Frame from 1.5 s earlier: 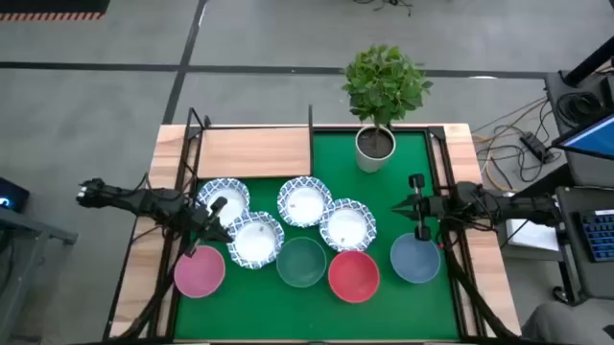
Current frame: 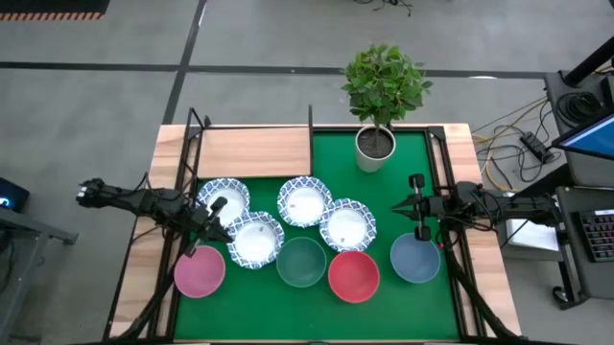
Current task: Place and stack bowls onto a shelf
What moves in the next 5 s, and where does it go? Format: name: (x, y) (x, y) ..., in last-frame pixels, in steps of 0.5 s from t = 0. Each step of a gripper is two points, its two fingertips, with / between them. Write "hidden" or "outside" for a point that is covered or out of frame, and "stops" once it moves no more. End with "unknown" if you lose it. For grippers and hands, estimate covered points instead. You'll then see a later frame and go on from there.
robot's left gripper: (232, 241)/(232, 241) (232, 241)/(232, 241) (232, 241)/(232, 241) (222, 230)/(222, 230) (196, 216)/(196, 216) stops
robot's right gripper: (386, 213)/(386, 212) (386, 213)/(386, 212) (386, 213)/(386, 212) (387, 212)/(386, 211) (386, 193)/(386, 193) (347, 188)/(347, 188) (311, 195)/(311, 194) (293, 200)/(293, 199) (290, 215)/(290, 214) (285, 207)/(285, 206) (273, 205)/(273, 204)

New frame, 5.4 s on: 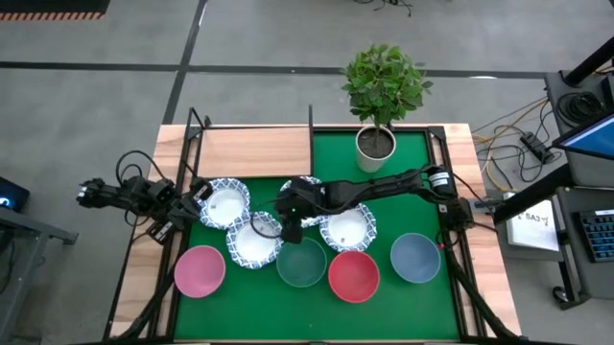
blue patterned white bowl: (304, 201) (304, 201) (304, 201) (300, 203) (286, 187) (269, 167) (262, 159) stops
robot's right gripper: (279, 217)/(280, 209) (284, 224)/(287, 214) (286, 223)/(289, 215) (287, 218)/(287, 217) (272, 216)/(272, 216) (254, 190)/(254, 190) (255, 174)/(255, 174) (255, 171)/(256, 169) (256, 177)/(261, 167) (281, 175)/(281, 175) (285, 170)/(285, 170)

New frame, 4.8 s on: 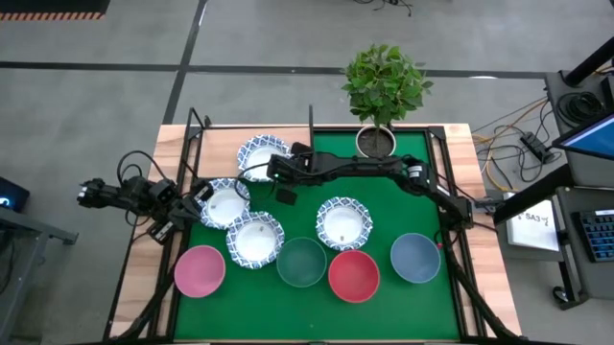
blue patterned white bowl: (265, 158) (264, 158) (264, 157) (261, 155) (259, 153) (259, 153) (259, 153) (258, 152) (255, 149) (252, 147) (245, 145)
robot's left gripper: (201, 219)/(201, 219) (201, 219)/(201, 219) (201, 219)/(201, 219) (201, 219)/(201, 219) (202, 219)/(202, 219) (224, 190)/(224, 190) (257, 183)/(257, 183) (272, 178)/(272, 178) (263, 177)/(263, 177) (268, 157)/(268, 157) (276, 145)/(276, 145)
robot's right gripper: (284, 172)/(284, 172) (279, 168)/(279, 168) (275, 176)/(275, 176) (264, 166)/(264, 166) (265, 170)/(265, 170) (299, 203)/(299, 203) (333, 200)/(333, 200) (337, 200)/(337, 200) (339, 203)/(339, 203) stops

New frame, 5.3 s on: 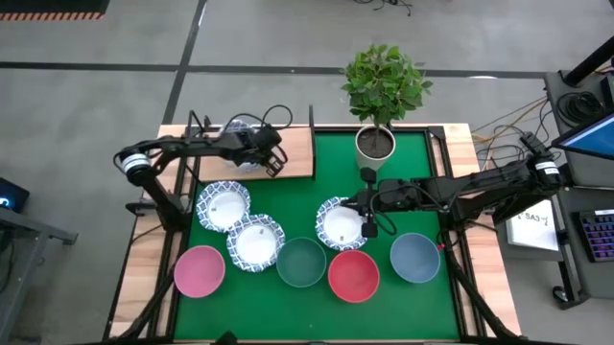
blue patterned white bowl: (241, 145) (217, 149) (217, 150) (237, 163) (239, 164) (236, 163) (234, 159) (232, 158) (230, 151) stops
robot's left gripper: (267, 154)/(267, 154) (257, 150)/(257, 150) (236, 155)/(236, 155) (248, 163)/(248, 163) (259, 170)/(259, 170) (269, 178)/(269, 178) (261, 171)/(261, 171) (259, 175)/(259, 175) (234, 182)/(234, 182) (244, 194)/(244, 194) (272, 222)/(272, 222)

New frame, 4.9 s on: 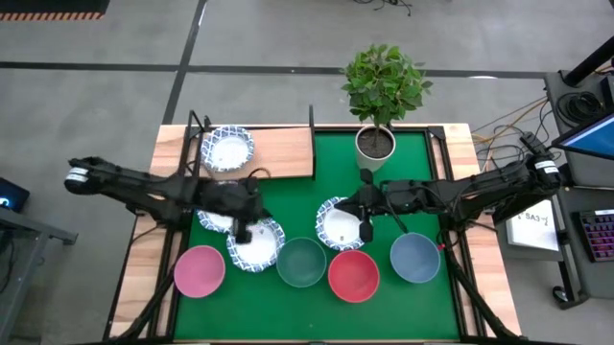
green bowl: (301, 262) (301, 262) (301, 262) (301, 262) (301, 262) (300, 262) (286, 227) (267, 176) (272, 159) (278, 154) (283, 149)
robot's left gripper: (272, 217)/(272, 217) (257, 240)/(257, 240) (248, 230)/(248, 230) (244, 228)/(244, 228) (245, 226)/(245, 226) (245, 224)/(245, 224) (245, 223)/(245, 223) (236, 211)/(236, 211) stops
robot's right gripper: (334, 205)/(334, 205) (322, 217)/(322, 217) (297, 228)/(297, 228) (289, 238)/(289, 234) (293, 246)/(293, 235) (296, 244)/(296, 243) (282, 204)/(282, 204) (272, 149)/(272, 149) (278, 136)/(278, 136) (280, 133)/(281, 131) (282, 131)/(284, 127)

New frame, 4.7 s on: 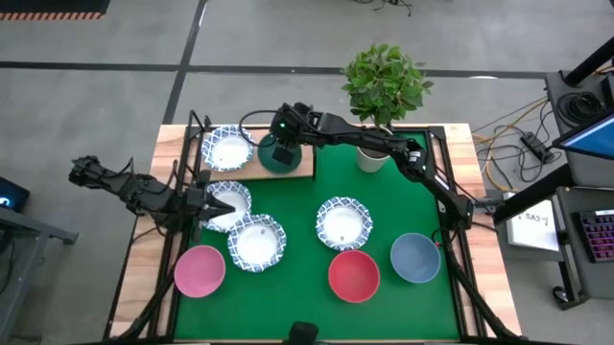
green bowl: (280, 152) (284, 148) (288, 144) stops
robot's left gripper: (235, 209)/(235, 209) (235, 209)/(235, 209) (238, 211)/(238, 211) (250, 215)/(250, 215) (275, 202)/(275, 202) (294, 166)/(294, 166) (279, 154)/(279, 154) (274, 148)/(274, 148) (269, 152)/(269, 152) (279, 151)/(279, 151) (288, 163)/(288, 163)
robot's right gripper: (281, 134)/(283, 130) (281, 132)/(283, 127) (291, 163)/(292, 160) (308, 210)/(307, 209) (317, 214)/(317, 213) (334, 208)/(334, 206) stops

